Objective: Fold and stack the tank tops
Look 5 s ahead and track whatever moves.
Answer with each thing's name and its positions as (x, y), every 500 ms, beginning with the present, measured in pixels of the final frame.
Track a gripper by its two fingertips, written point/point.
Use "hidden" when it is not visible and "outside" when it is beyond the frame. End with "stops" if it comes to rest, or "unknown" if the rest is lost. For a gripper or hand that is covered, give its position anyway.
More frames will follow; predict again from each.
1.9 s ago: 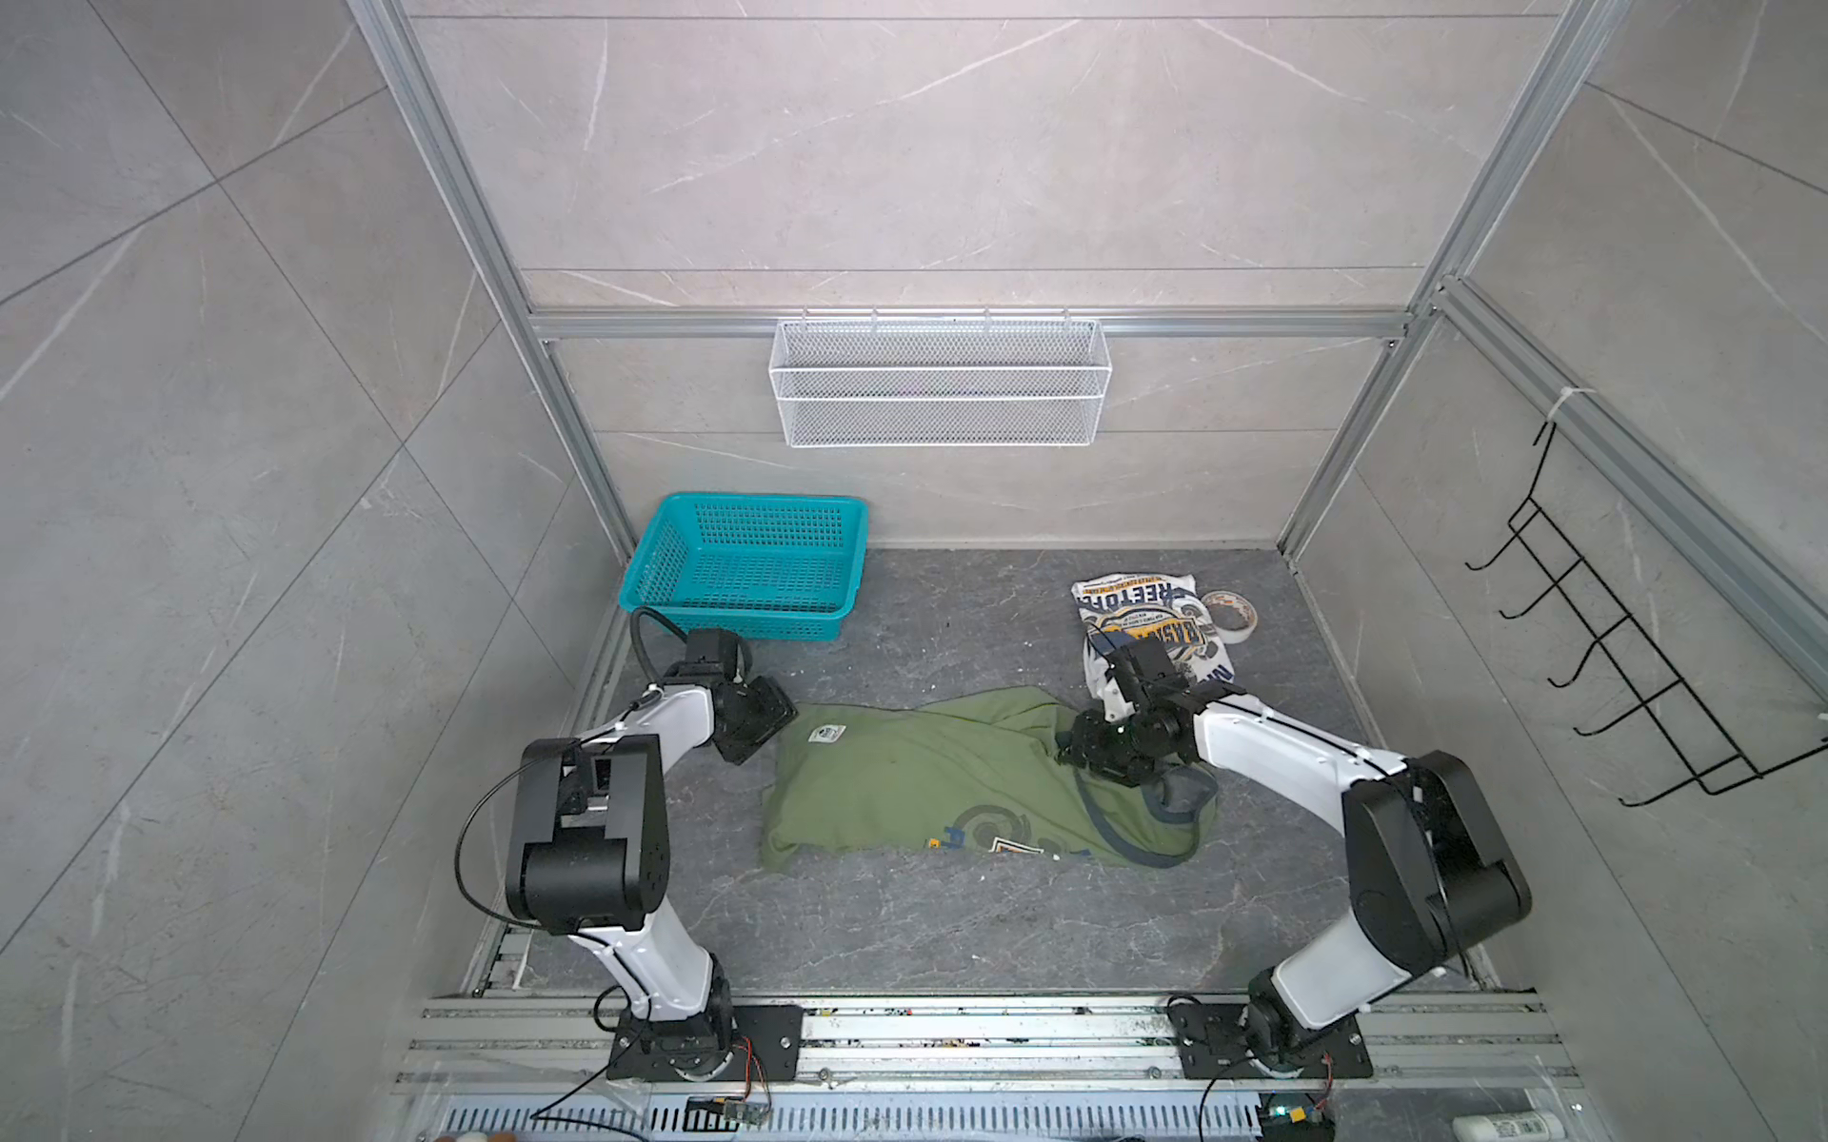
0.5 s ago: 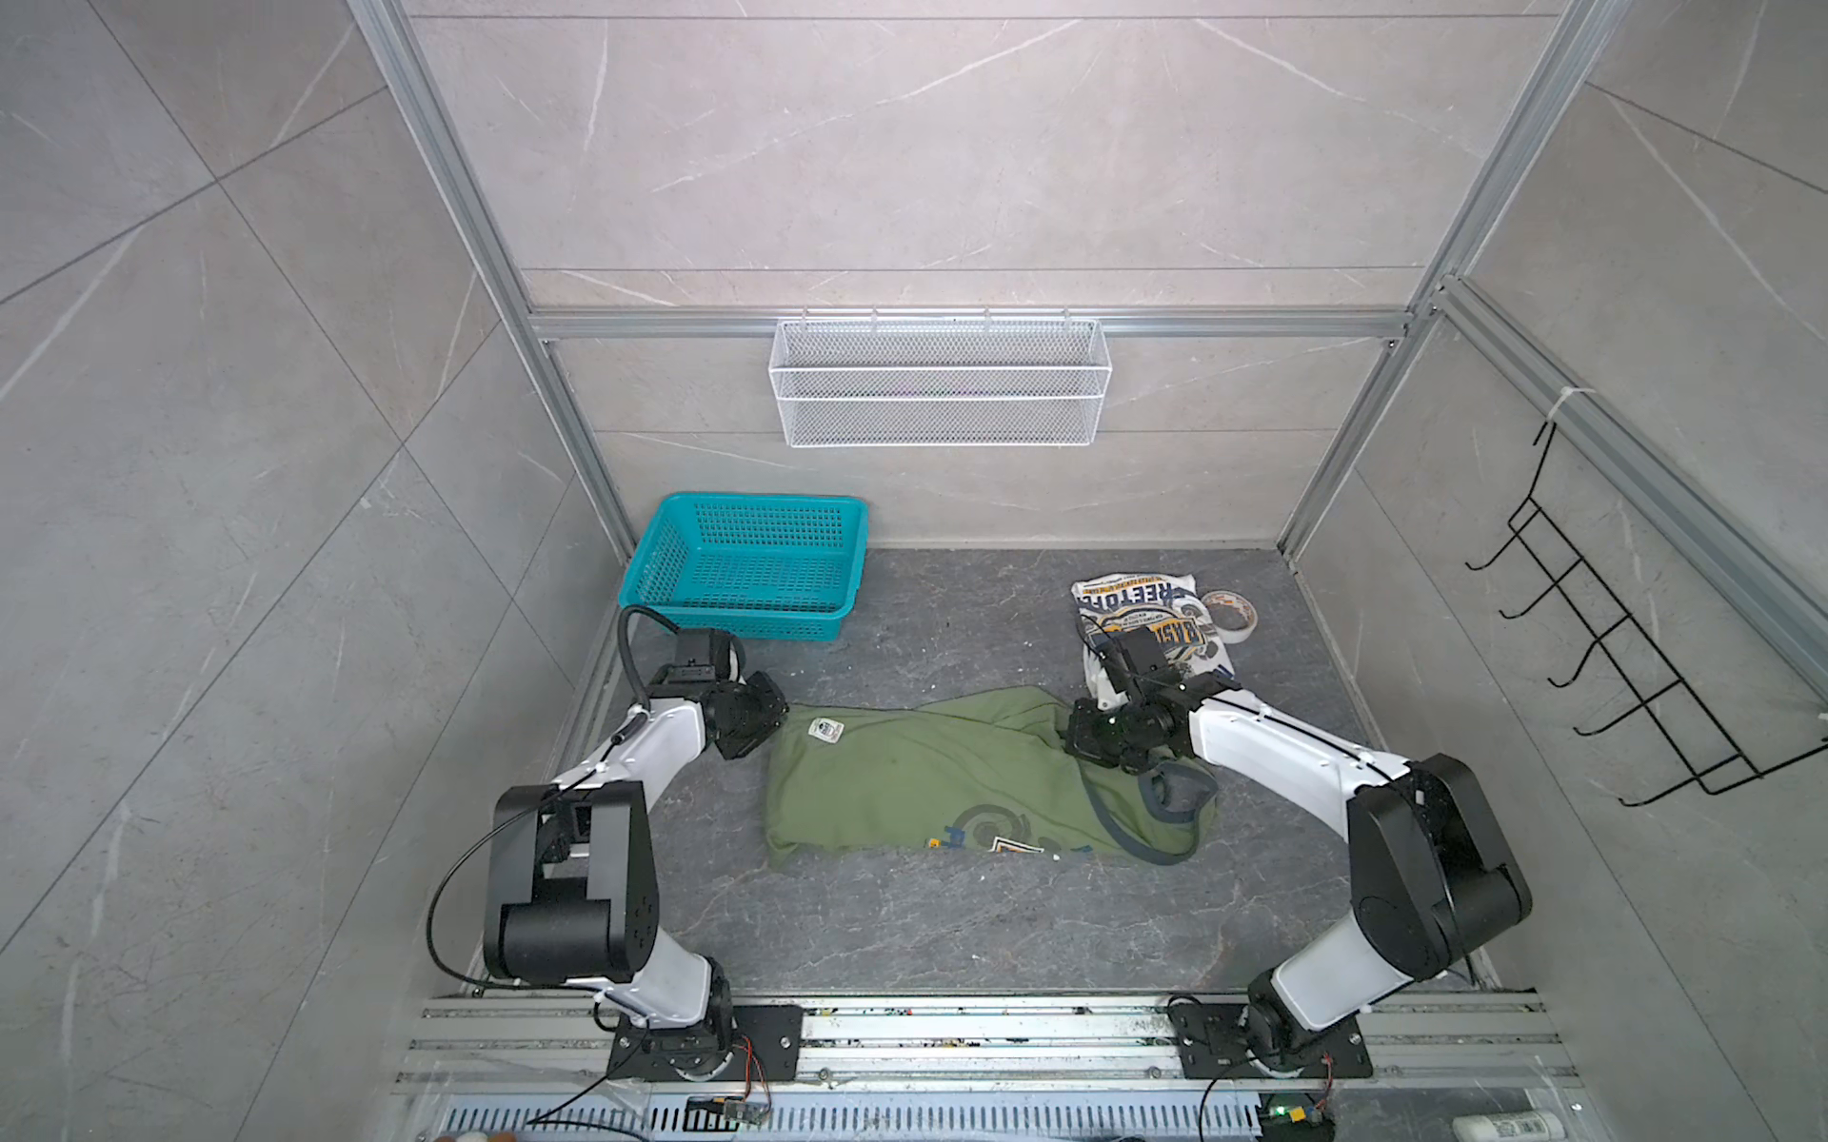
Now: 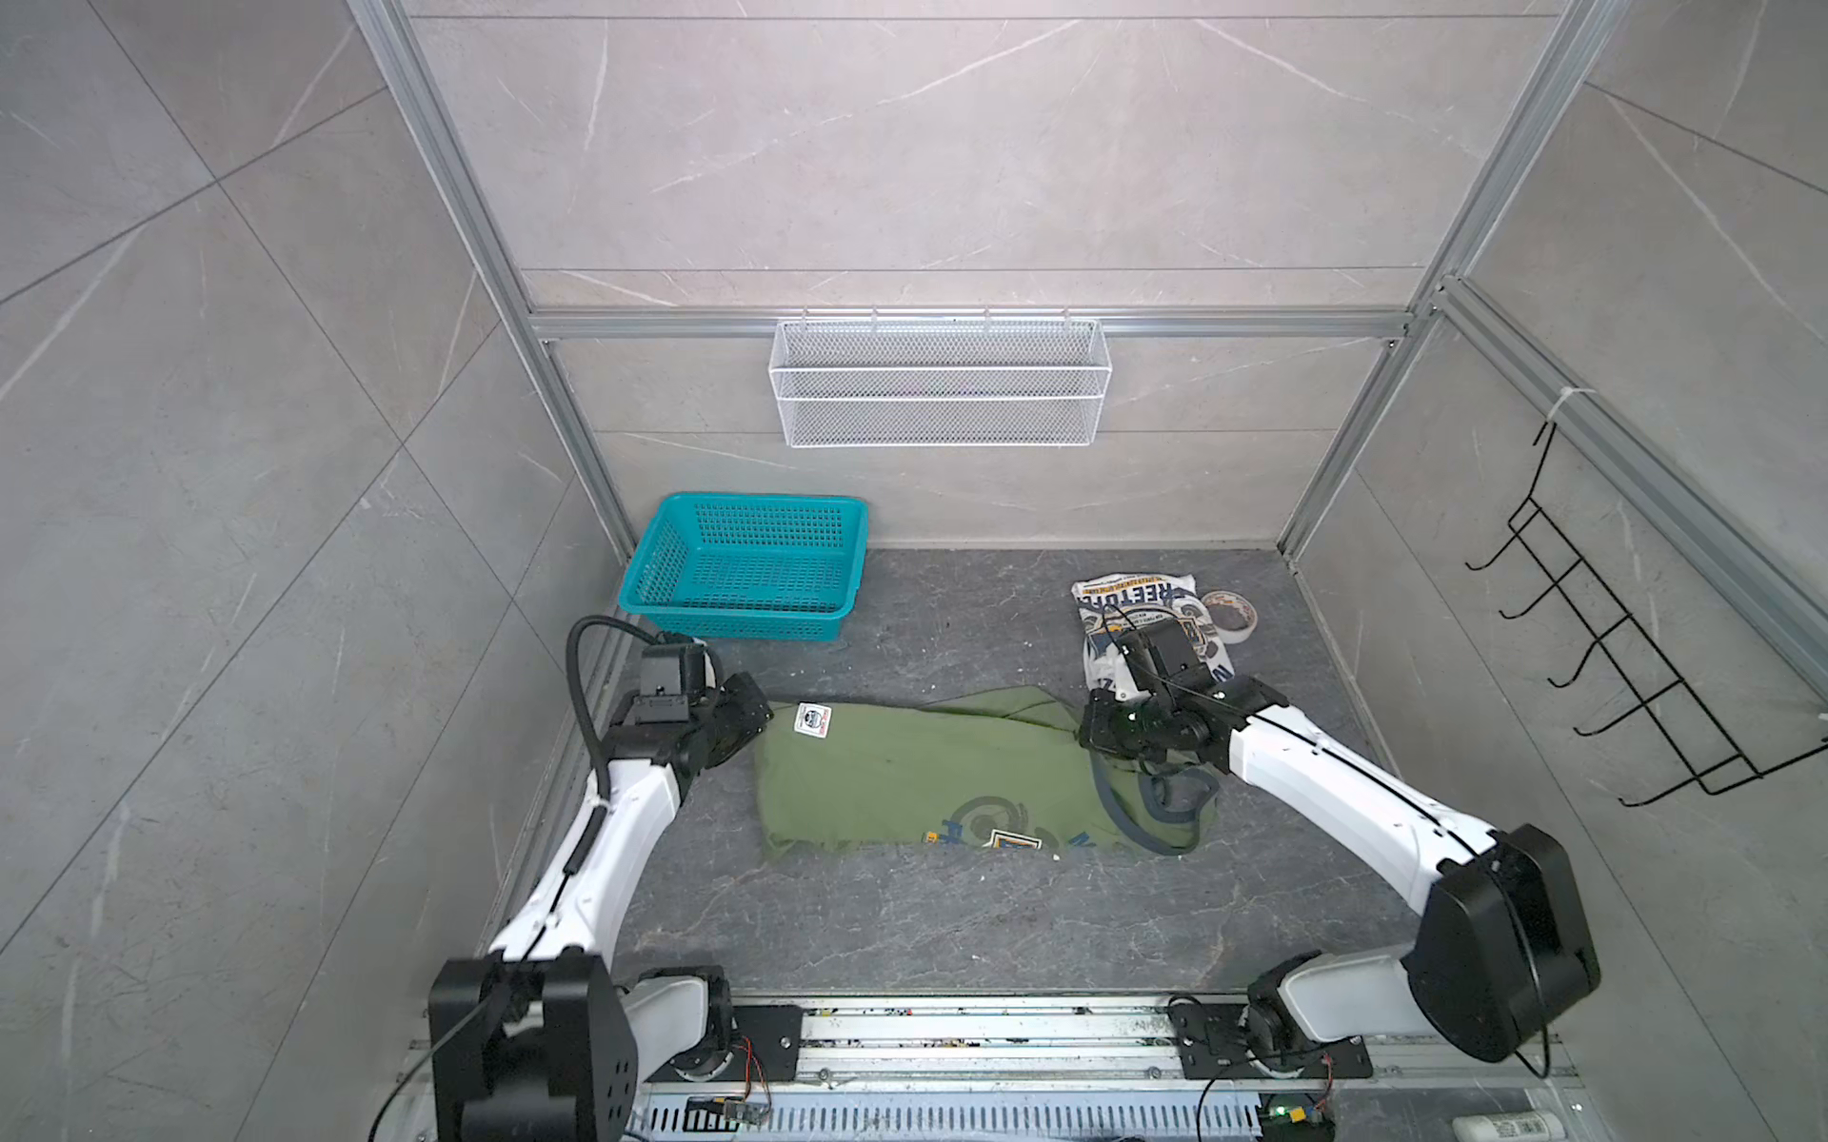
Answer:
green tank top: (974, 777) (974, 788) (974, 788) (974, 788) (985, 797) (985, 797) (985, 797) (985, 797) (988, 799) (974, 665) (963, 669)
robot's left gripper: (765, 706)/(765, 705) (775, 848)/(776, 847) (760, 841)/(761, 840) (776, 846)/(777, 845) (778, 830)/(807, 806) (806, 814)/(830, 797) (815, 822)/(833, 809) (821, 809)/(828, 805) (808, 760)/(809, 759) (729, 572)/(730, 572) (728, 552)/(729, 552)
robot's right gripper: (1082, 733)/(1082, 733) (1079, 826)/(1118, 836) (1070, 806)/(1098, 817) (1103, 805)/(1105, 806) (1128, 830)/(1130, 831) (1130, 830)/(1132, 830) (1130, 830)/(1131, 830) (1129, 829)/(1131, 830) (1127, 788)/(1128, 788) (1199, 591)/(1200, 591) (1185, 579)/(1186, 579)

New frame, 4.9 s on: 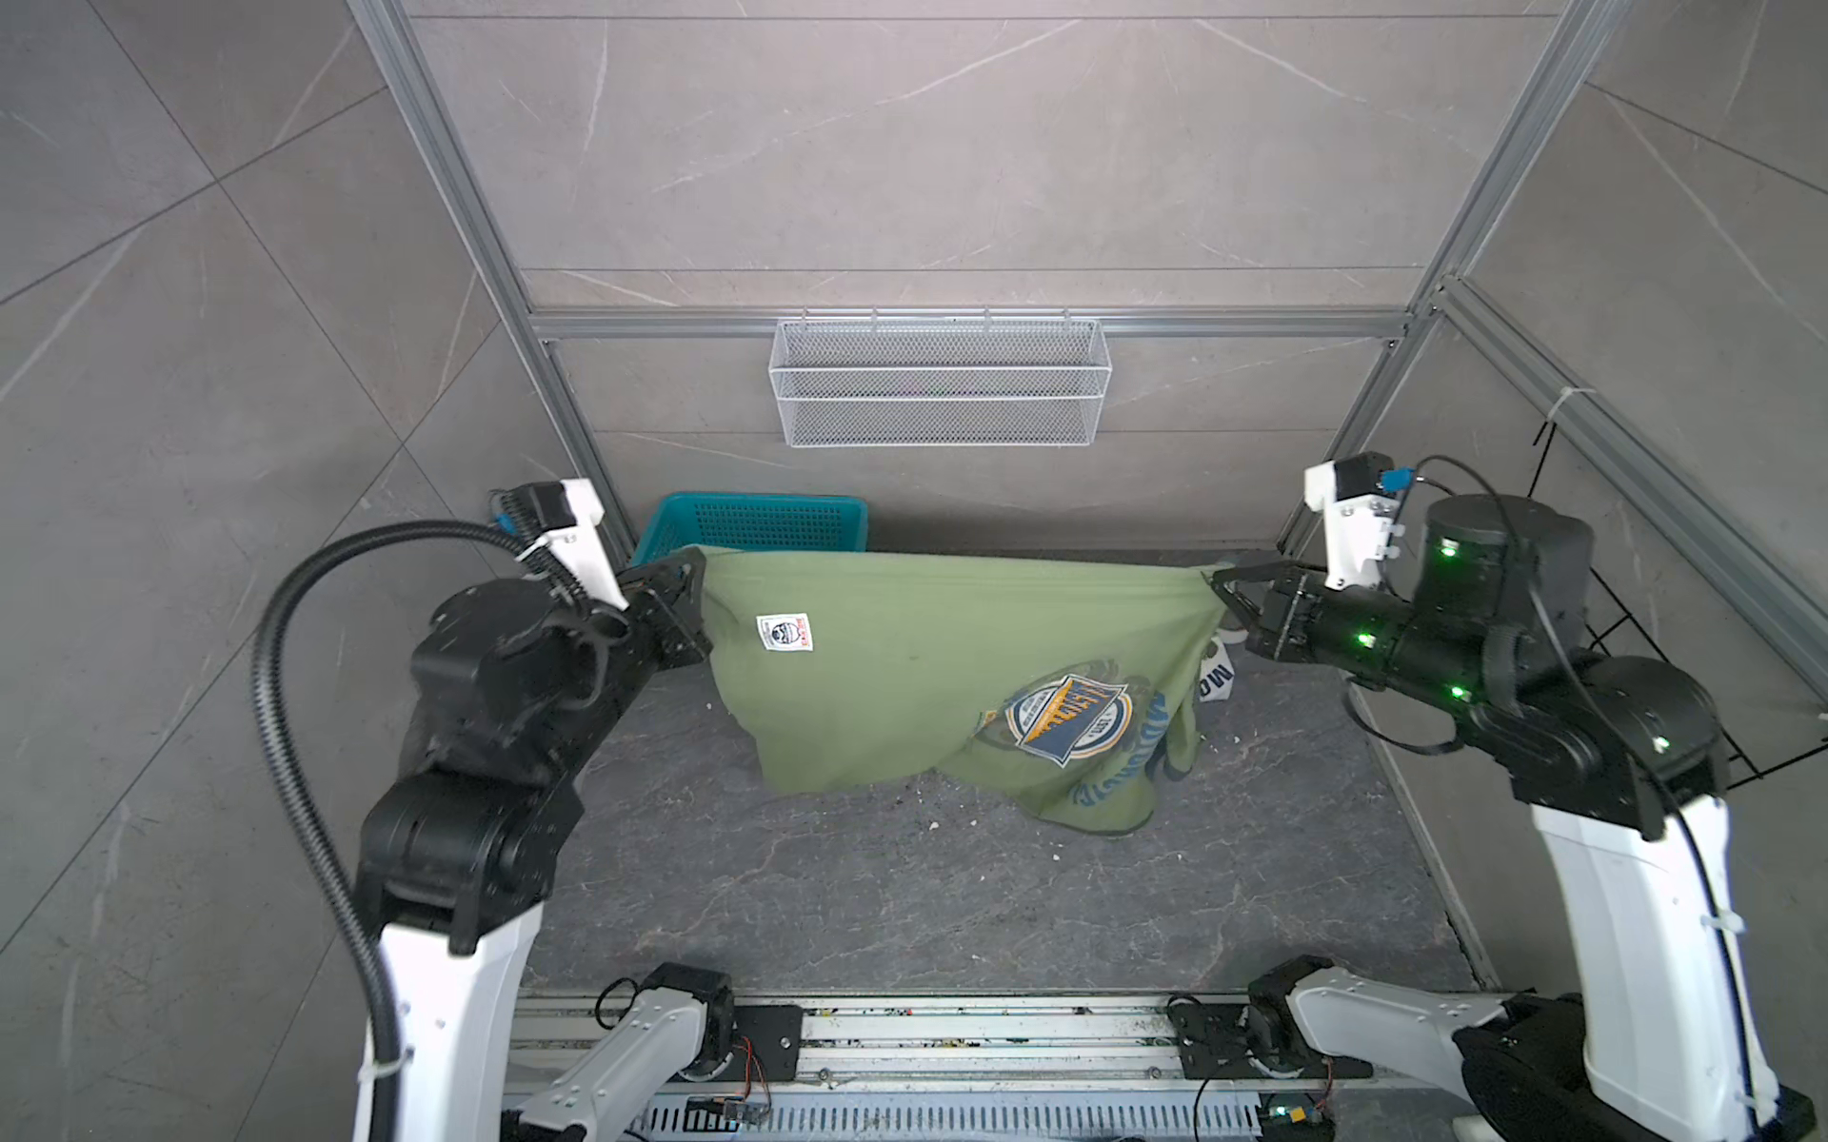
green tank top: (965, 671) (954, 660) (928, 600) (948, 724) (957, 782) (957, 782) (957, 782) (944, 782) (928, 784) stops
robot's left gripper: (695, 557)/(696, 556) (754, 494)/(756, 494) (734, 589)/(734, 589) (785, 859)/(793, 850) (749, 788)/(773, 762) (862, 820)/(894, 803) (838, 842)/(868, 822) (810, 833)/(838, 808) (716, 853)/(740, 817) (813, 792)/(845, 772) (826, 828)/(857, 807)
robot's right gripper: (1212, 579)/(1213, 579) (1131, 516)/(1133, 516) (1118, 593)/(1119, 593) (1115, 881)/(1129, 886) (1109, 788)/(1158, 800) (1028, 745)/(1070, 746) (1016, 726)/(1037, 726) (1050, 725)/(1052, 725) (1161, 784)/(1162, 784) (1227, 816)/(1228, 817) (1220, 838)/(1221, 839)

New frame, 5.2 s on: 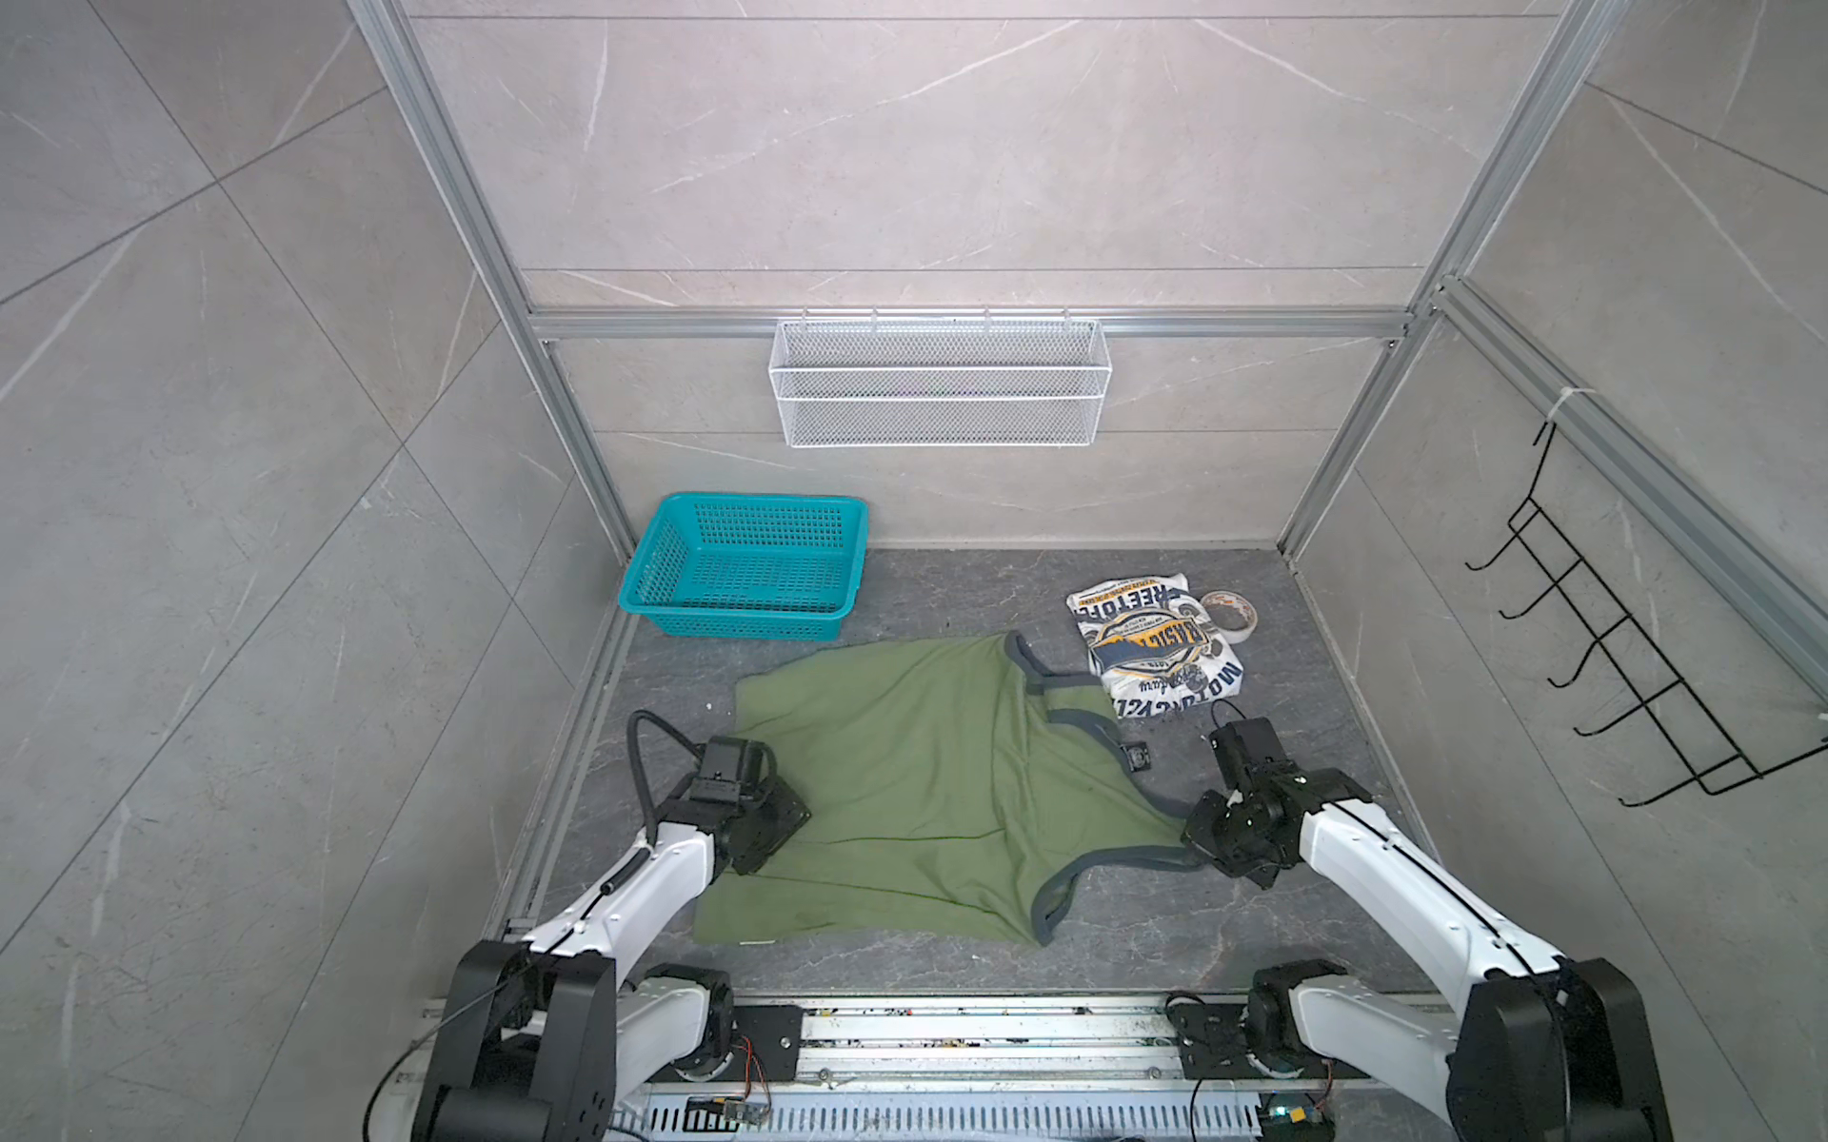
green tank top: (917, 794) (888, 802) (888, 802) (874, 805) (849, 809) (825, 813) stops
robot's left gripper: (774, 835)/(802, 807) (680, 860)/(699, 819) (853, 800)/(892, 778) (878, 817)/(921, 799) (776, 821)/(813, 789) (756, 834)/(793, 800) stops
robot's right gripper: (1205, 853)/(1206, 854) (1148, 873)/(1150, 874) (1176, 853)/(1178, 853) (1178, 861)/(1180, 861) (1131, 892)/(1132, 892) (1100, 800)/(1154, 812) (964, 745)/(1022, 742) (978, 734)/(1030, 725) (1093, 703)/(1140, 704) (1004, 719)/(1046, 718) (1037, 717)/(1039, 717)

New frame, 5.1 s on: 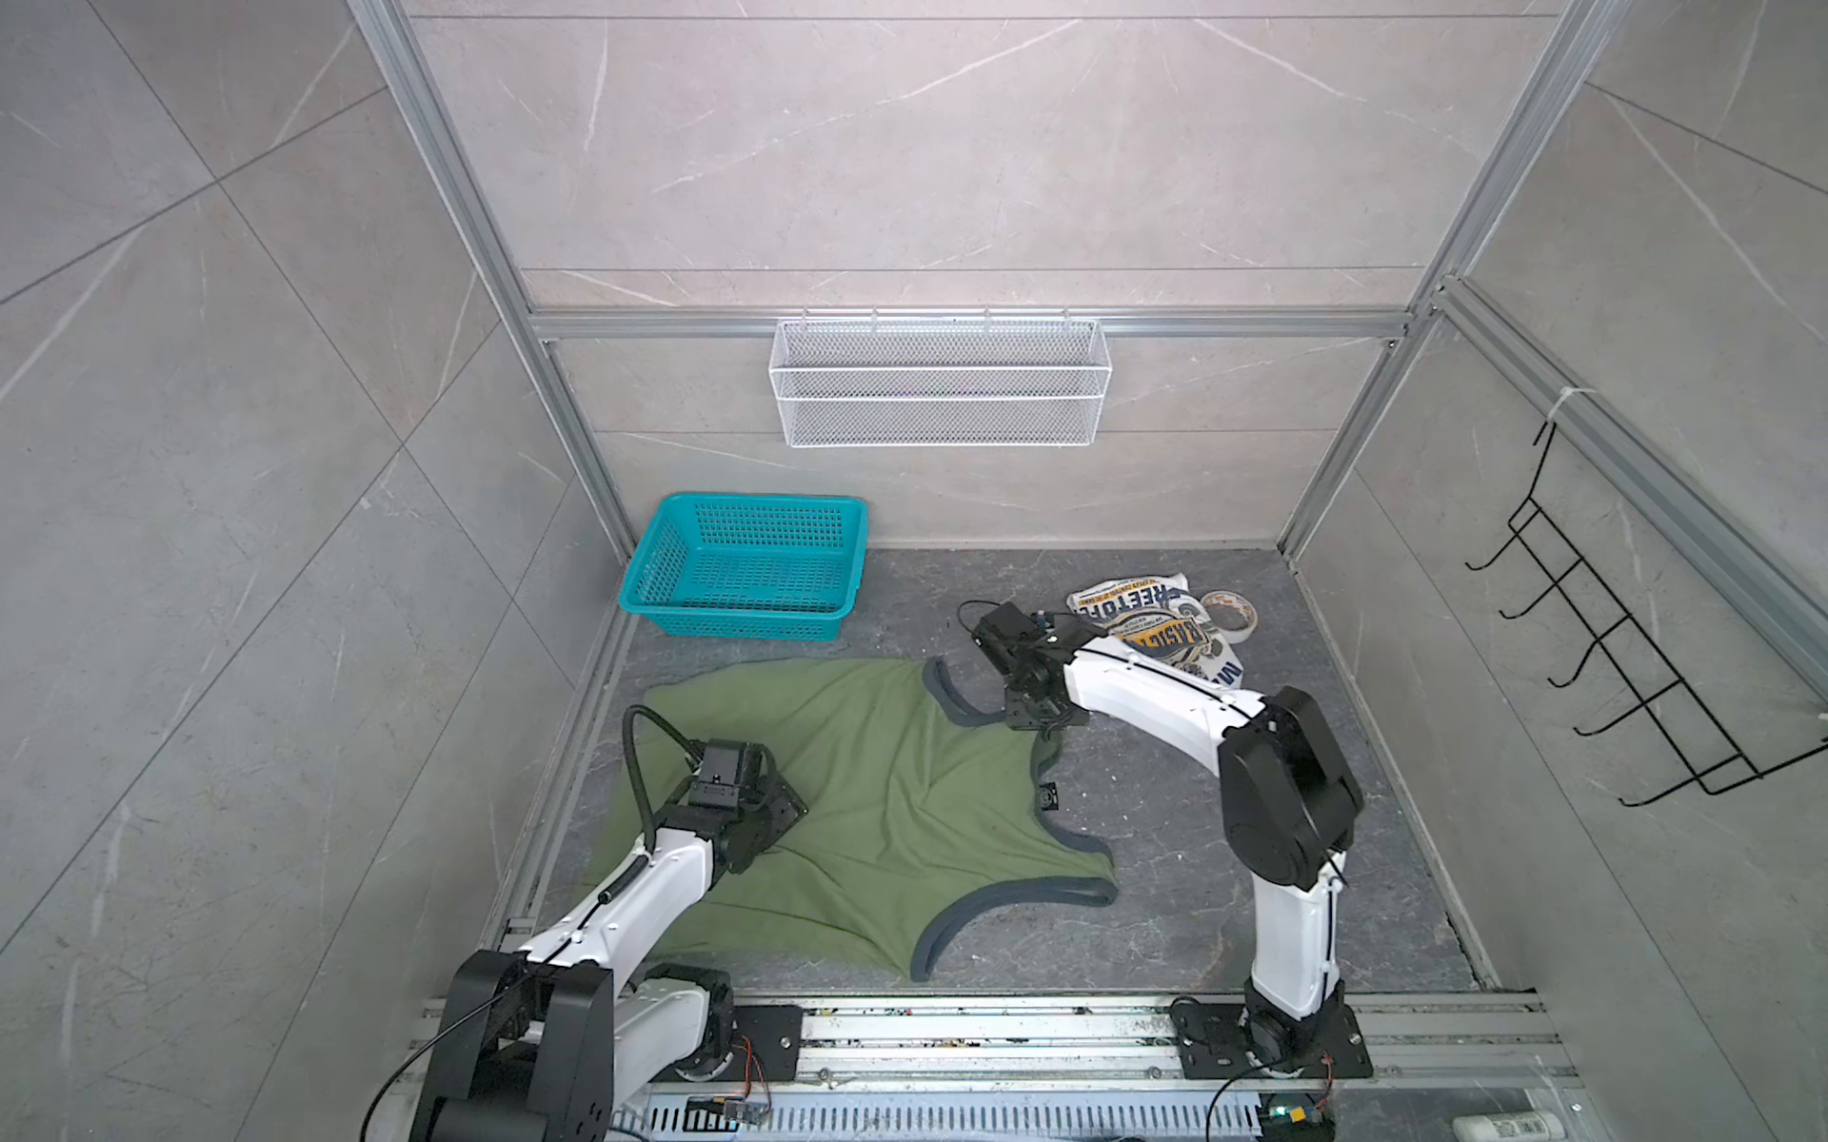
green tank top: (820, 814) (828, 811) (828, 811) (829, 811) (844, 812) (883, 817) (883, 817) (883, 817) (885, 818) (880, 819) (871, 821)
robot's left gripper: (756, 834)/(793, 799) (758, 834)/(795, 799) (783, 808)/(825, 779) (815, 829)/(861, 807) (802, 825)/(850, 801) (769, 847)/(818, 817) (748, 879)/(795, 842) (745, 865)/(788, 825) (738, 854)/(780, 813) (737, 838)/(779, 797) (716, 807)/(762, 764)
robot's right gripper: (1048, 712)/(1050, 711) (1101, 712)/(1105, 712) (1086, 711)/(1130, 717) (1054, 854)/(1094, 855) (1114, 865)/(1144, 875) (1158, 822)/(1195, 838) (1052, 852)/(1092, 850) (995, 949)/(1030, 932) (1025, 951)/(1046, 943) (1024, 962)/(1056, 949) (986, 922)/(1032, 901)

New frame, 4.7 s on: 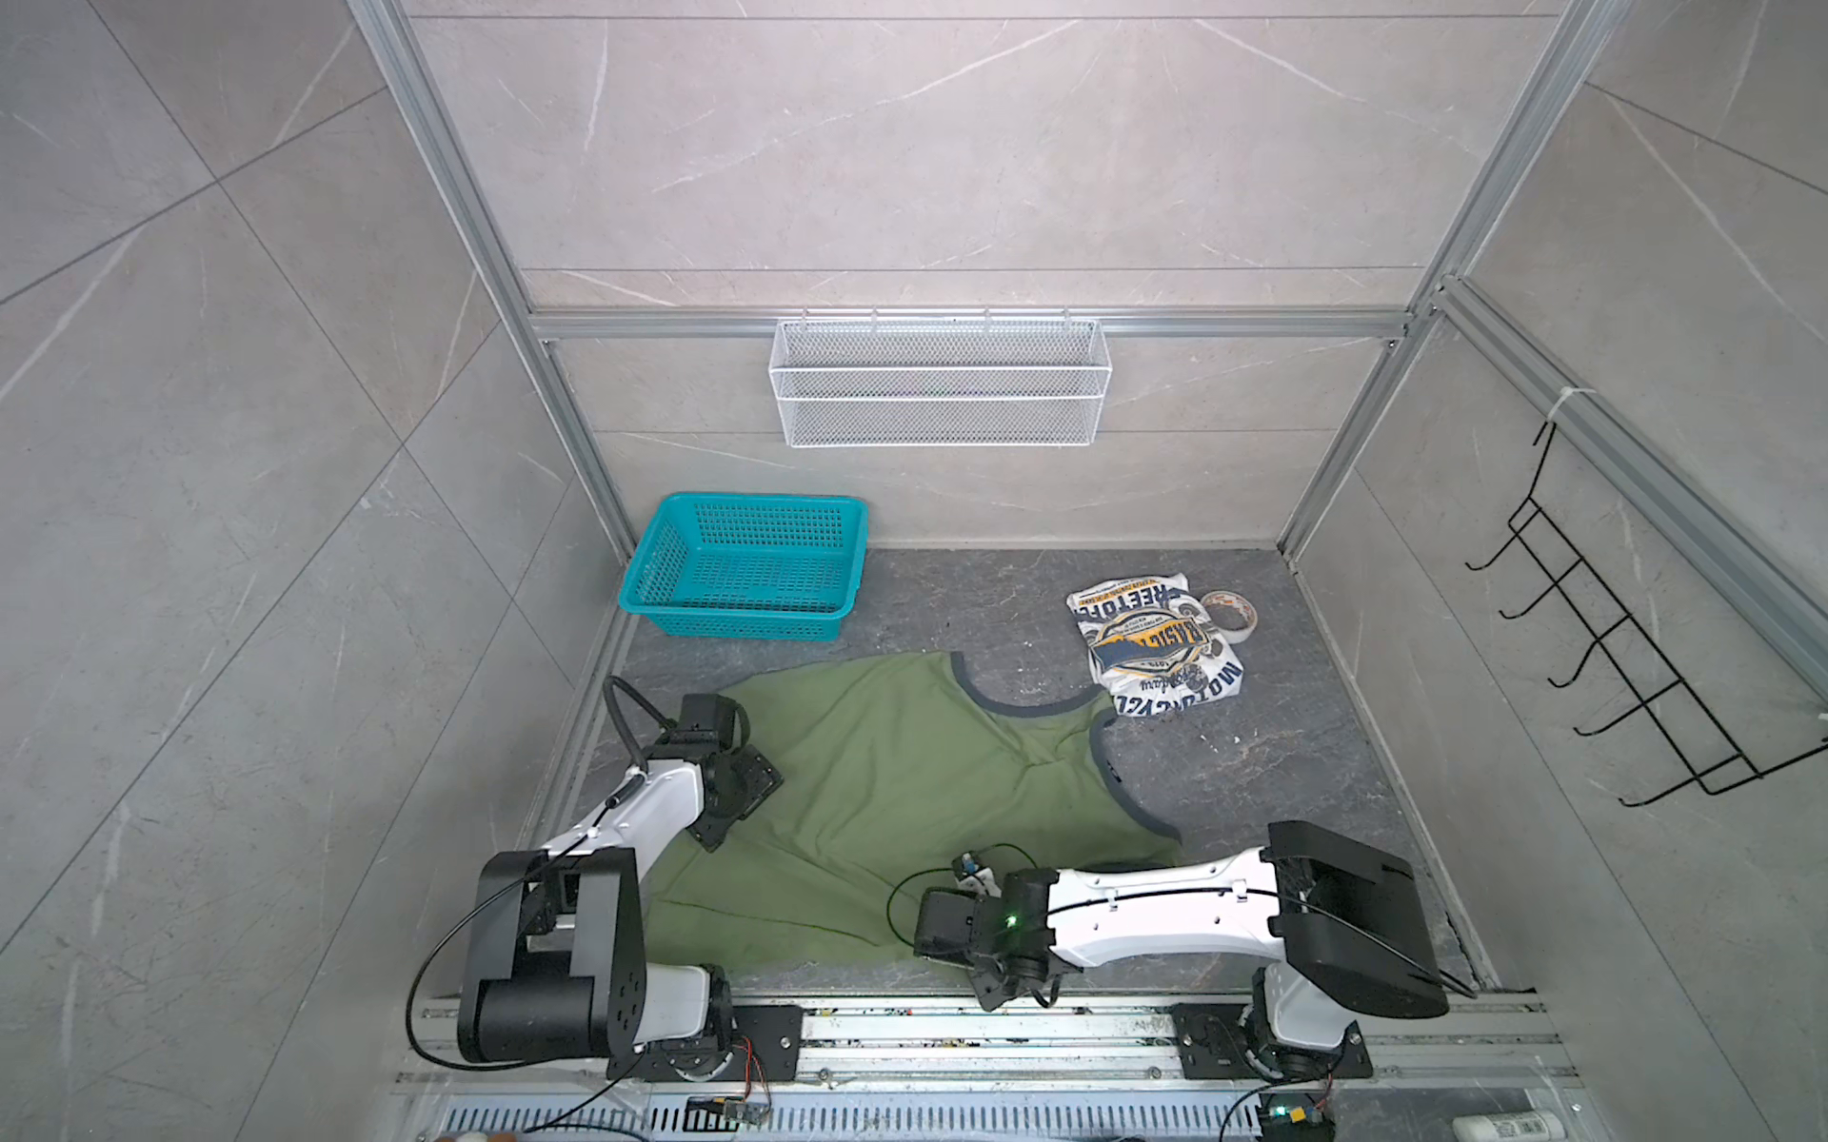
green tank top: (874, 819) (868, 822) (868, 822) (877, 826) (883, 828) (888, 828) (888, 828) (890, 833) (892, 839) stops
robot's left gripper: (725, 824)/(766, 782) (735, 777)/(783, 738) (769, 836)/(817, 801) (780, 845)/(826, 810) (729, 762)/(771, 720) (659, 743)/(685, 697) (667, 722)/(688, 684) (681, 719)/(695, 694) (717, 765)/(723, 753) (703, 773)/(725, 739) (713, 740)/(737, 708)
robot's right gripper: (988, 979)/(1024, 959) (1018, 828)/(1066, 822) (1093, 864)/(1137, 874) (1122, 875)/(1160, 896) (1080, 758)/(1121, 772) (998, 684)/(1031, 693) (959, 662)/(981, 670) (968, 671)/(970, 672) (1004, 715)/(1006, 715) (1025, 740)/(1026, 740) (1023, 739)/(1025, 740)

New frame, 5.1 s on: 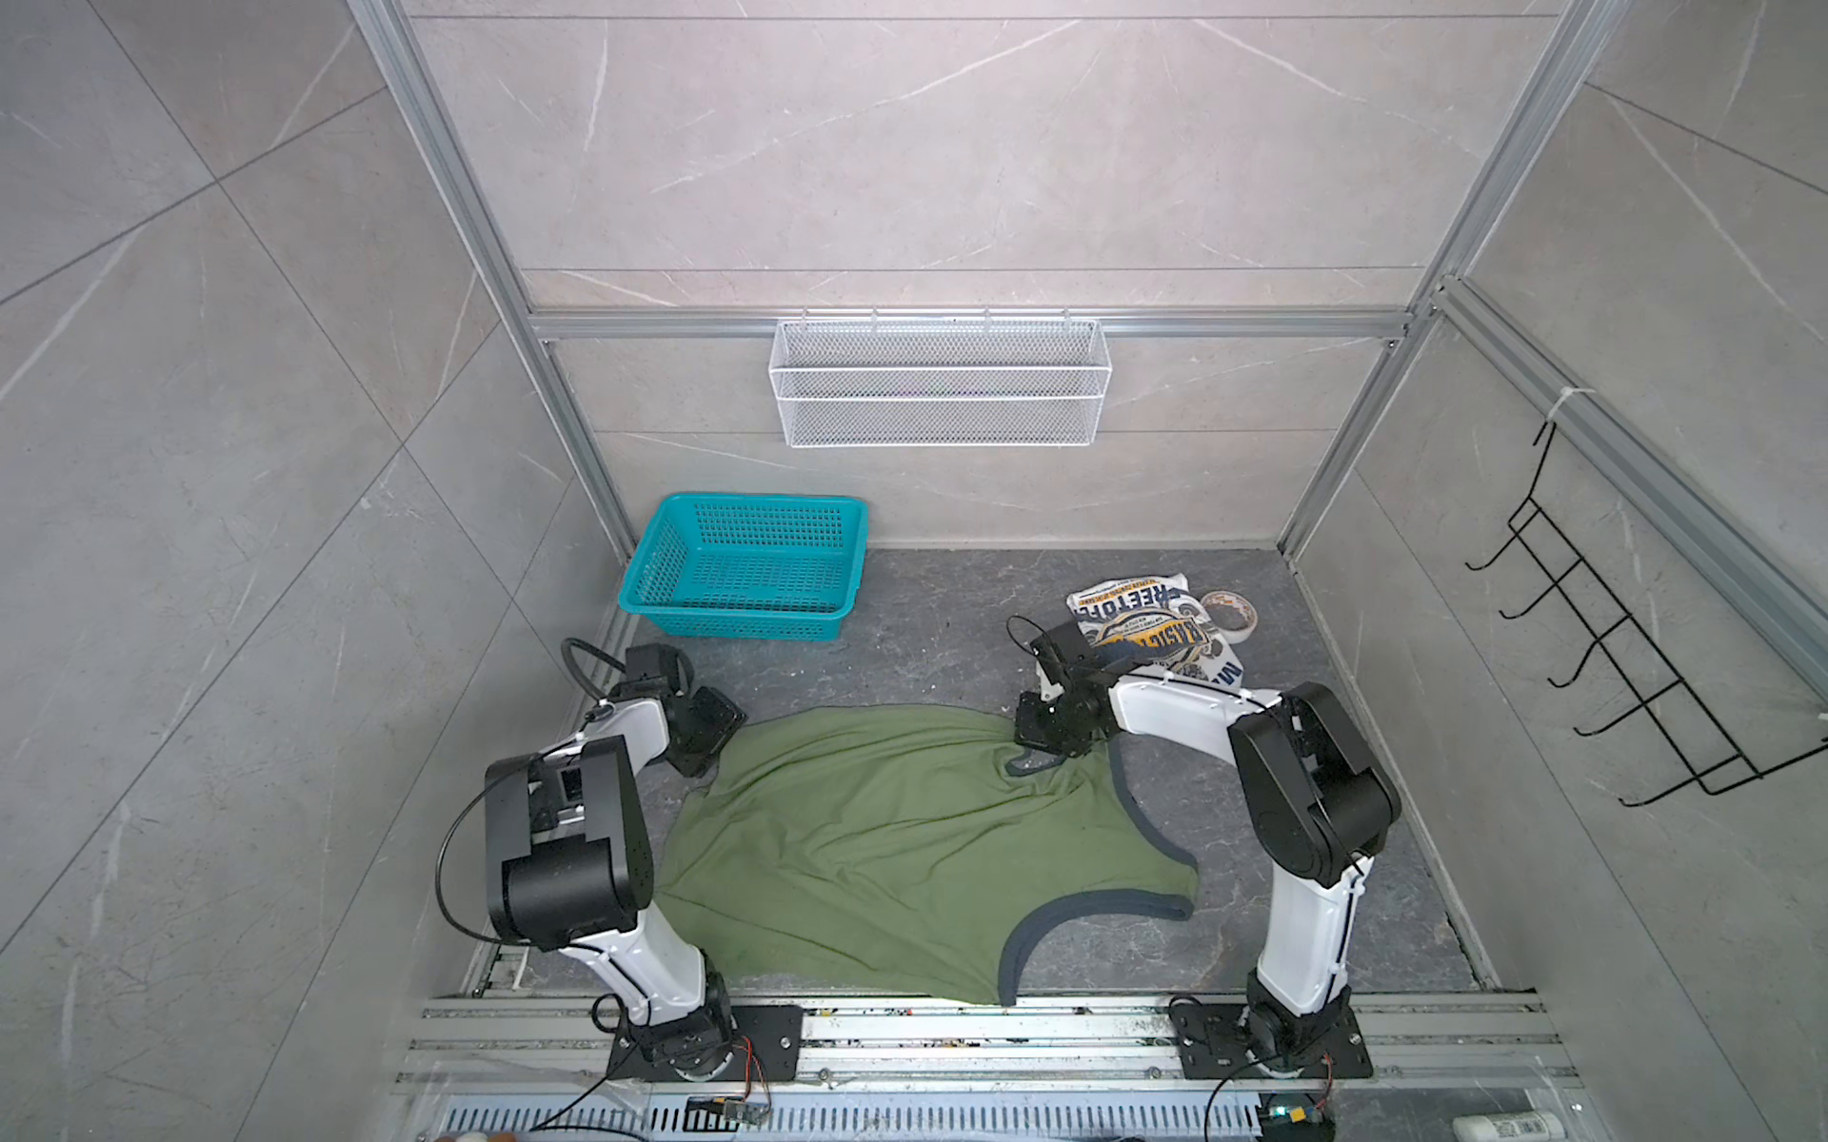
green tank top: (897, 851) (897, 848) (897, 848) (897, 848) (897, 846) (903, 849) (919, 874) (920, 879) (920, 879) (911, 866) (901, 849)
robot's left gripper: (723, 746)/(747, 715) (795, 786)/(813, 773) (761, 769)/(791, 747) (723, 733)/(750, 704) (751, 698)/(757, 691) (749, 687)/(749, 687) (777, 870)/(795, 849) (764, 807)/(792, 782) (780, 833)/(801, 815) (791, 821)/(798, 815) (759, 714)/(759, 713)
robot's right gripper: (1023, 739)/(1025, 740) (1024, 739)/(1026, 739) (1026, 740)/(1027, 740) (1026, 739)/(1027, 740) (1020, 722)/(1021, 722) (1019, 706)/(1021, 706) (1062, 799)/(1063, 799) (1059, 786)/(1061, 786) (1058, 785)/(1060, 786) (1055, 784)/(1057, 785) (1033, 719)/(1035, 720)

